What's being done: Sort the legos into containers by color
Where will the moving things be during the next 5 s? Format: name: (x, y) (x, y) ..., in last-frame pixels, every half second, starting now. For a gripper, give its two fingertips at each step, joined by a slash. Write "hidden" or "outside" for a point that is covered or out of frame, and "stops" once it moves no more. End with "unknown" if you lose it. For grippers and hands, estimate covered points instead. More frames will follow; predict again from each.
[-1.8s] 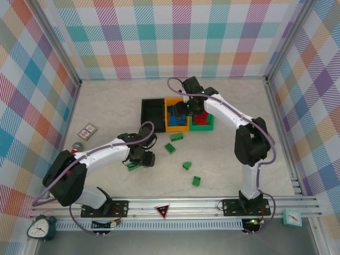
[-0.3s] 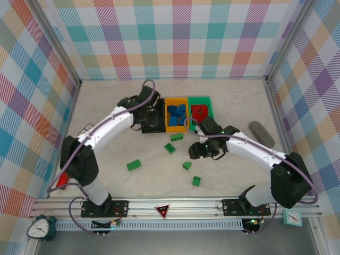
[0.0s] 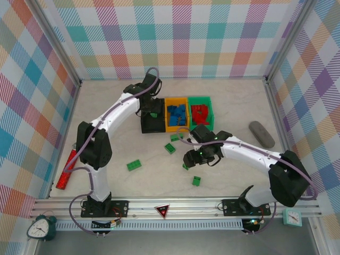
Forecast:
small rounded green lego: (187, 165) (187, 166) (187, 166) (174, 150) (162, 134) (149, 117) (150, 119) (151, 121) stops
long green lego brick: (134, 165) (134, 165) (134, 165) hidden hidden hidden hidden hidden (136, 165) (144, 138) (153, 120)
robot's left gripper: (150, 108)/(156, 109) (138, 117)/(151, 118) (129, 148)/(142, 148) (133, 159)/(146, 158) (128, 165)/(142, 163) (125, 170)/(140, 167) (122, 171)/(138, 169) (127, 166)/(144, 163) (131, 165)/(143, 163) (139, 139)/(151, 137) (147, 114)/(160, 112)
robot's right gripper: (187, 164)/(198, 161) (181, 165)/(192, 161) (180, 167)/(189, 163) (181, 160)/(186, 158) (165, 128)/(170, 127) (151, 110)/(160, 108) (161, 121)/(171, 119) (163, 123)/(172, 121) (164, 127)/(174, 124) (173, 138)/(183, 136) (186, 164)/(196, 161)

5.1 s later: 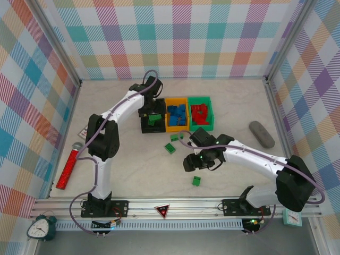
small square green lego: (197, 181) (197, 181) (196, 182) (191, 176) hidden (157, 111) (158, 116) (158, 116) hidden hidden hidden
green lego brick: (170, 148) (170, 148) (170, 148) (170, 148) (170, 148) (170, 148) (170, 148) (170, 148) (170, 149) (169, 149) (163, 138)
robot's left gripper: (146, 114)/(161, 112) (138, 115)/(156, 112) (136, 126)/(153, 124) (134, 131)/(152, 129) (131, 146)/(147, 142) (138, 151)/(154, 148) (156, 148)/(171, 147) (161, 149)/(177, 146) (160, 151)/(173, 147) (168, 150)/(172, 149) (161, 142)/(164, 141)
robot's right gripper: (187, 168)/(198, 166) (191, 177)/(203, 175) (191, 183)/(202, 181) (187, 176)/(193, 176) (164, 137)/(170, 136) (151, 105)/(161, 104) (165, 114)/(176, 112) (184, 123)/(195, 121) (189, 124)/(200, 123) (195, 123)/(207, 122) (195, 128)/(206, 128)

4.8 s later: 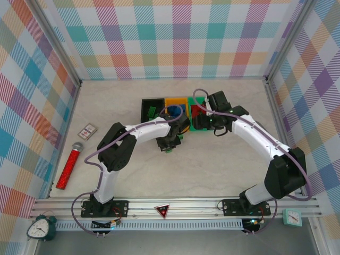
green lego brick: (168, 148) (156, 124) (152, 115) (152, 115) (152, 115) (152, 115) (151, 114) (151, 114) stops
long green lego brick: (177, 137) (177, 137) (177, 137) (177, 137) hidden hidden hidden hidden (154, 112) stops
robot's left gripper: (166, 148)/(168, 148) (150, 120)/(153, 119) (145, 111)/(159, 108) (137, 116)/(154, 112) (131, 124)/(148, 120) (127, 129)/(145, 125) (123, 139)/(141, 133) (119, 146)/(137, 139) (119, 145)/(137, 137) (115, 144)/(133, 136) (102, 140)/(122, 131)
robot's right gripper: (196, 124)/(208, 124) (195, 135)/(206, 135) (186, 141)/(197, 141) (174, 146)/(187, 143) (169, 140)/(183, 136) (170, 138)/(180, 136) (163, 124)/(173, 122) (148, 105)/(158, 103) (145, 104)/(157, 101) (154, 109)/(167, 105) (190, 123)/(206, 118)

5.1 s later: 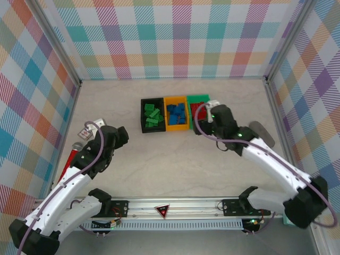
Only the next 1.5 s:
robot's left gripper: (100, 139)/(120, 130) (90, 134)/(110, 127) (89, 137)/(107, 129) (102, 130)/(120, 126)
robot's right gripper: (196, 122)/(214, 118) (241, 126)/(261, 131) (239, 129)/(258, 134) (232, 124)/(250, 127)

